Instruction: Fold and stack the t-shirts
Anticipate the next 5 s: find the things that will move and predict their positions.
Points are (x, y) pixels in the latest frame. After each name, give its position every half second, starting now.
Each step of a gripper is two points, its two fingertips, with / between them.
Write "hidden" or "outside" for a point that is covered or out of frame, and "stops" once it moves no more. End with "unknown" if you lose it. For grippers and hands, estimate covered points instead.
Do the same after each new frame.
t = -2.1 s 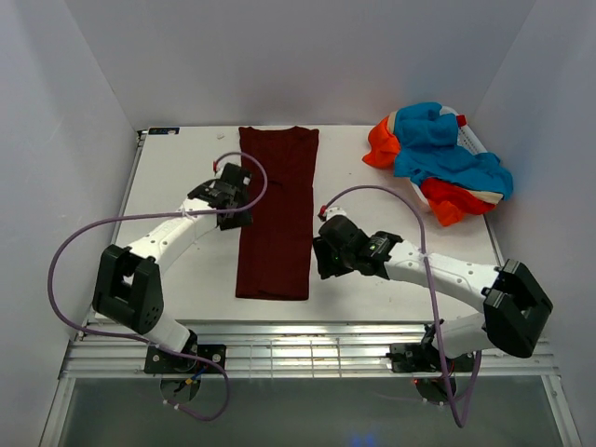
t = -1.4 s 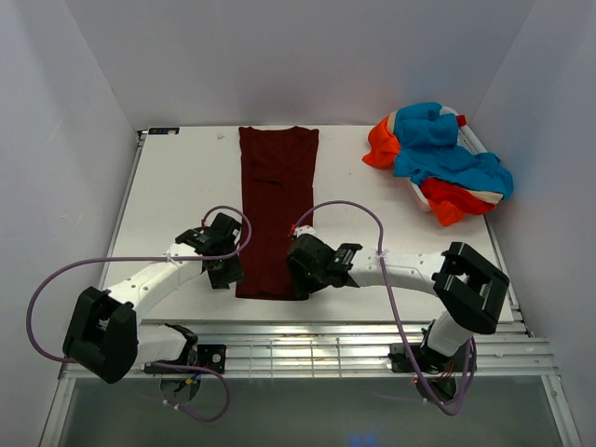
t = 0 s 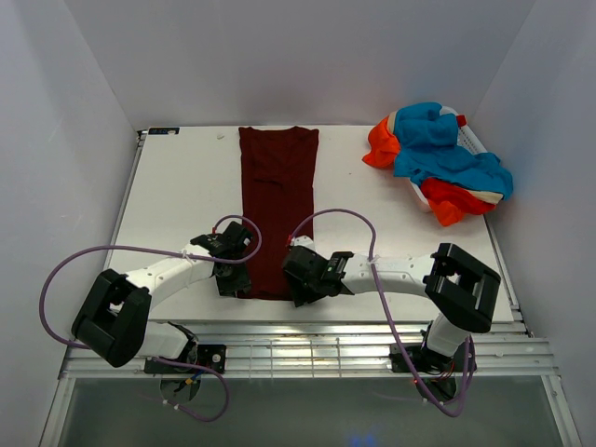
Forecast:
dark red t-shirt: (277, 212) (277, 212) (278, 214) (281, 205) (284, 198) (283, 192) (283, 188) (284, 186) (284, 185) (284, 190) (285, 194)
robot's left gripper: (236, 294)/(247, 291) (240, 294)/(246, 292) (249, 294)/(249, 294) (261, 260)/(261, 260) (262, 239)/(262, 239) (258, 207)/(258, 207) (257, 199)/(257, 199) (250, 188)/(258, 187) (263, 171)/(263, 171) (288, 225)/(288, 225) (289, 232)/(289, 232)
robot's right gripper: (295, 299)/(311, 293) (297, 298)/(309, 294) (304, 299)/(304, 299) (300, 275)/(300, 275) (323, 235)/(323, 235) (314, 208)/(314, 208) (313, 194)/(313, 194) (310, 191)/(327, 183) (312, 163)/(313, 162) (301, 194)/(301, 194) (294, 204)/(294, 204)

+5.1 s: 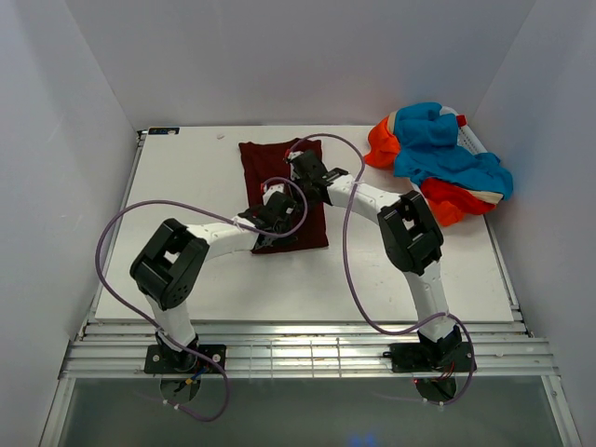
dark red t-shirt: (285, 196) (286, 211) (286, 218) (286, 218) (286, 218) (286, 218) (286, 218) (286, 218) (286, 218) (286, 219) (281, 230)
robot's left gripper: (291, 240)/(291, 240) (292, 257)/(292, 257) (293, 242)/(293, 242) (243, 287)/(256, 286) (242, 282)/(256, 280) (239, 282)/(252, 280) (243, 276)/(256, 273) (244, 276)/(257, 273) (252, 266)/(264, 263) (257, 265)/(259, 264) (252, 285)/(252, 285)
robot's right gripper: (294, 208)/(294, 208) (296, 209)/(296, 209) (301, 195)/(313, 190) (322, 267)/(346, 258) (315, 265)/(338, 258) (311, 268)/(335, 261) (309, 269)/(332, 262) (308, 270)/(330, 263) (305, 271)/(327, 264) (310, 271)/(312, 270) (309, 288)/(309, 288)

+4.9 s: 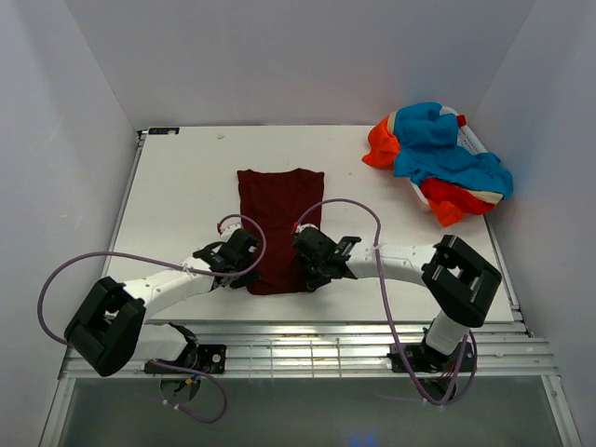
dark red t-shirt: (281, 230) (281, 230) (283, 222) (283, 215) (284, 206) (285, 197) (285, 197) (285, 197) (287, 202) (289, 206) (291, 207)
robot's left gripper: (253, 280)/(253, 280) (255, 261)/(255, 261) (253, 238)/(253, 238) (250, 223)/(250, 223) (252, 208)/(252, 208) (246, 160)/(258, 154) (259, 199)/(259, 199) (264, 213)/(264, 213) (239, 197)/(251, 192) (236, 211)/(247, 205) (249, 212)/(260, 203)
robot's right gripper: (308, 284)/(308, 284) (305, 270)/(306, 270) (312, 236)/(313, 236) (306, 207)/(306, 207) (308, 199)/(308, 199) (307, 162)/(331, 155) (311, 180)/(311, 180) (294, 197)/(298, 197) (295, 217)/(295, 217) (302, 227)/(302, 227) (302, 228)/(302, 228)

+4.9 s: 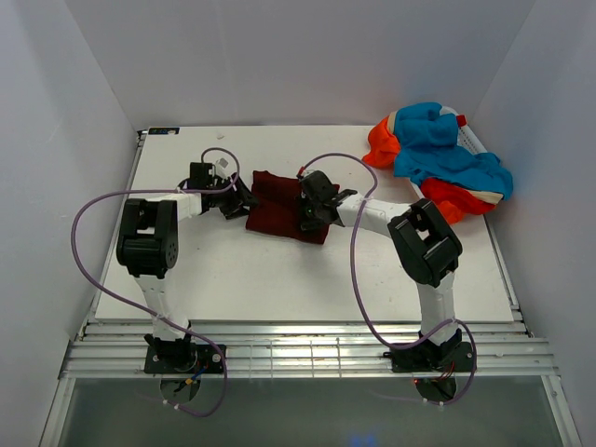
dark red t-shirt: (291, 207) (291, 209) (291, 210) (291, 210) (293, 211) (296, 213) (284, 212) (224, 192) (166, 167) (162, 179) (157, 180)
robot's left gripper: (249, 211)/(260, 203) (237, 214)/(253, 201) (242, 213)/(255, 199) (252, 209)/(266, 196) (277, 211)/(294, 203) (284, 211)/(286, 210) (273, 208)/(273, 208) (203, 185)/(204, 185) (157, 151)/(158, 151) (146, 183)/(147, 183) (141, 186)/(146, 183)
robot's right gripper: (302, 228)/(302, 228) (302, 230)/(302, 230) (302, 231)/(302, 231) (302, 231)/(302, 231) (302, 231)/(302, 231) (302, 232)/(302, 232) (299, 238)/(317, 232) (310, 232)/(330, 226) (316, 246)/(335, 240) (315, 248)/(335, 242) (319, 258)/(339, 252)

